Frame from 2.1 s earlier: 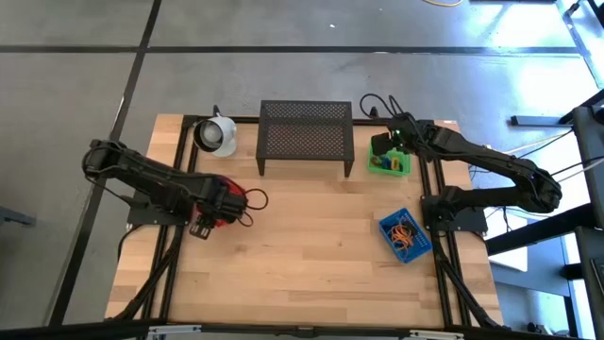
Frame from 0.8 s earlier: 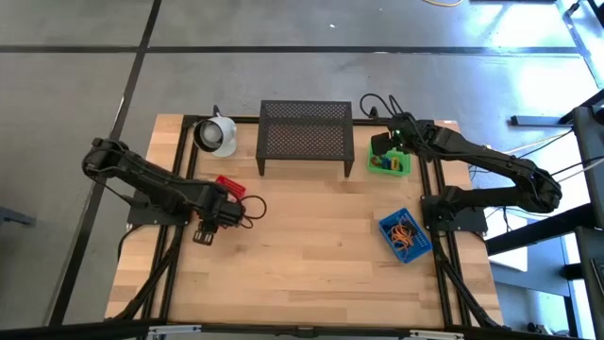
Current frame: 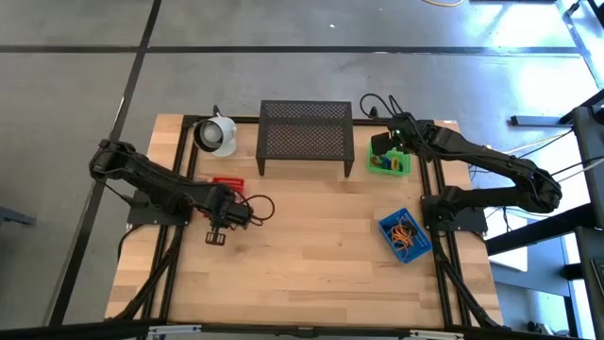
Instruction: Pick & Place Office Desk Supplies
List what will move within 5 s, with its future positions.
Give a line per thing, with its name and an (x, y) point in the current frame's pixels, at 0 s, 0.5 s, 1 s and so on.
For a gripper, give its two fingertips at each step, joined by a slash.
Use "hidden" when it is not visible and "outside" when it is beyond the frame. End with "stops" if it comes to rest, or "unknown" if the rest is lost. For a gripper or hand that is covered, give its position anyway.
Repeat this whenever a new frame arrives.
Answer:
red basket with crayon box: (225, 199) (253, 207) (275, 182) (276, 161) (277, 141) (277, 120) stops
robot's left gripper: (224, 220)/(224, 220) (246, 223)/(246, 223) (265, 202)/(264, 202) (266, 151)/(266, 151) (271, 139)/(271, 140) (276, 139)/(276, 140) (272, 143)/(272, 143) (274, 138)/(273, 141) (274, 134)/(273, 141) (283, 121)/(284, 128) (282, 109)/(286, 117)
robot's right gripper: (382, 137)/(394, 134) (383, 137)/(395, 133) (384, 136)/(396, 130) (381, 134)/(393, 127) (381, 134)/(393, 128) (381, 133)/(393, 128) (380, 134)/(392, 129) (380, 134)/(392, 129) (380, 134)/(392, 129) (375, 140)/(386, 134) (381, 152)/(392, 150)

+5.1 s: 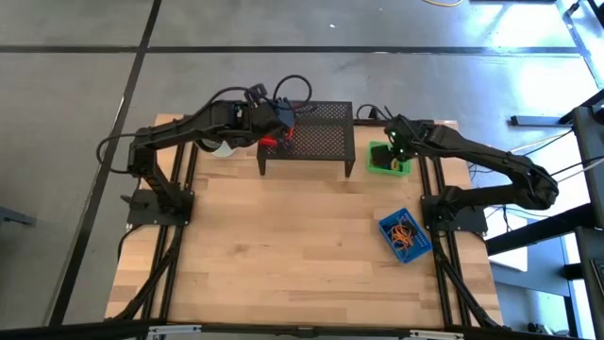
robot's left gripper: (283, 111)/(286, 118) (281, 114)/(284, 121) (280, 115)/(283, 121) (280, 116)/(283, 123) (280, 117)/(283, 123) (281, 117)/(283, 123) (283, 123)/(286, 128) stops
robot's right gripper: (381, 155)/(393, 153) (383, 170)/(395, 169) (385, 175)/(395, 168) (379, 177)/(388, 169) (384, 174)/(385, 174) (383, 177)/(384, 177) (375, 167)/(380, 167) (391, 174)/(397, 165) (399, 188)/(398, 177) (396, 190)/(395, 181) (395, 190)/(395, 181)

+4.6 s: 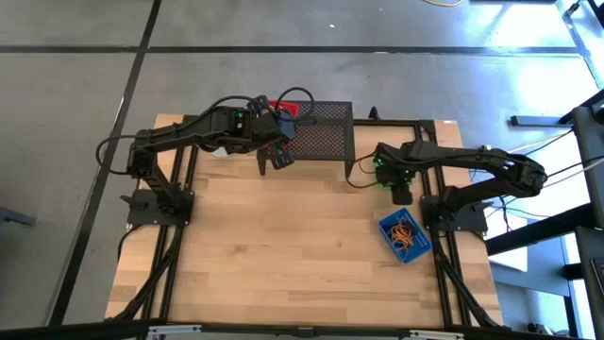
green basket with hair ties: (392, 168) (393, 164) (392, 160) (390, 122) (367, 109) (343, 116) (331, 124) (327, 126) (325, 126) (323, 127) (316, 127)
robot's right gripper: (394, 190)/(394, 180) (395, 188)/(395, 181) (394, 181)/(394, 181) (397, 145)/(397, 144) (366, 131)/(366, 131) (339, 137)/(339, 136) (327, 145)/(328, 144) (322, 145)/(323, 139) (325, 125)/(330, 112) (358, 118)/(368, 110) (337, 124)/(346, 118)

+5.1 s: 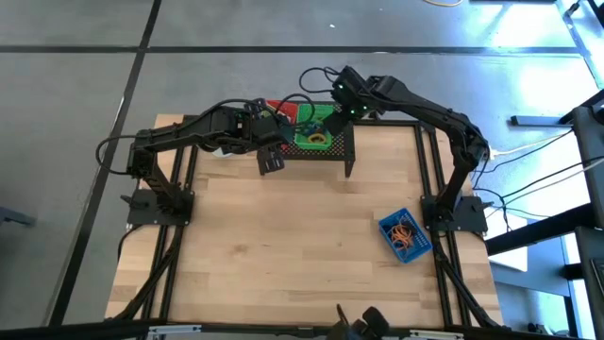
blue basket with orange cable: (405, 235) (405, 235) (405, 235) (405, 235) (405, 235) (405, 235) (405, 235) (405, 235) (399, 233) (386, 228) (372, 222)
robot's right gripper: (334, 123)/(343, 116) (338, 126)/(347, 119) (328, 128)/(336, 121) (333, 128)/(341, 120) (366, 157)/(374, 148) (383, 211)/(393, 207) (381, 231)/(390, 228) (374, 231)/(384, 228) (378, 229)/(379, 229) (362, 233)/(362, 232) (360, 239)/(358, 234)

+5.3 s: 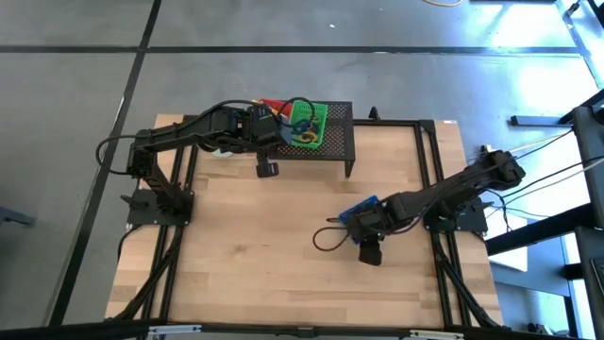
blue basket with orange cable: (364, 219) (365, 220) (364, 219) (365, 218) (381, 201) (381, 162) (359, 135) (347, 128) (343, 126) stops
robot's left gripper: (276, 140)/(276, 143) (276, 141)/(276, 144) (274, 142)/(274, 145) (274, 142)/(274, 145) (274, 141)/(274, 144) (273, 132)/(274, 135) (271, 127)/(272, 130) stops
robot's right gripper: (362, 249)/(363, 239) (343, 224)/(352, 219) (339, 231)/(347, 225) (352, 239)/(352, 238) (377, 224)/(377, 224) (378, 187)/(378, 187) (355, 159)/(355, 159) (344, 151)/(344, 151) (340, 149)/(340, 148) (339, 149)/(339, 146) (337, 144)/(339, 134)

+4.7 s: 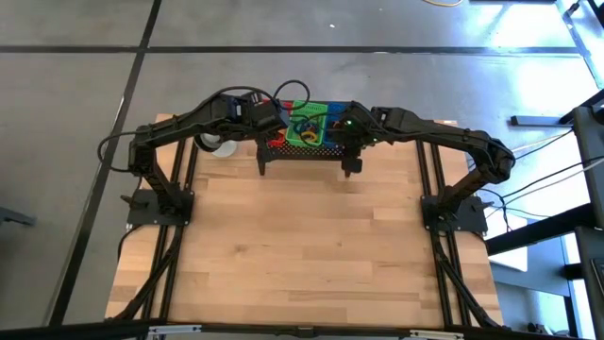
robot's left gripper: (270, 126)/(271, 129) (270, 126)/(271, 129) (270, 126)/(271, 129) (270, 126)/(271, 129) (270, 126)/(271, 129) (270, 126)/(271, 129) (265, 119)/(265, 121) (239, 112)/(240, 114) (228, 118)/(229, 120) (221, 121)/(222, 123) (225, 131)/(226, 132)
robot's right gripper: (338, 149)/(339, 143) (343, 135)/(345, 124) (370, 111)/(378, 105) (366, 115)/(375, 109) (361, 113)/(369, 108) (366, 111)/(374, 105) (377, 106)/(385, 100) (406, 108)/(415, 102) (398, 125)/(406, 118) (381, 147)/(386, 140) (376, 155)/(379, 148)

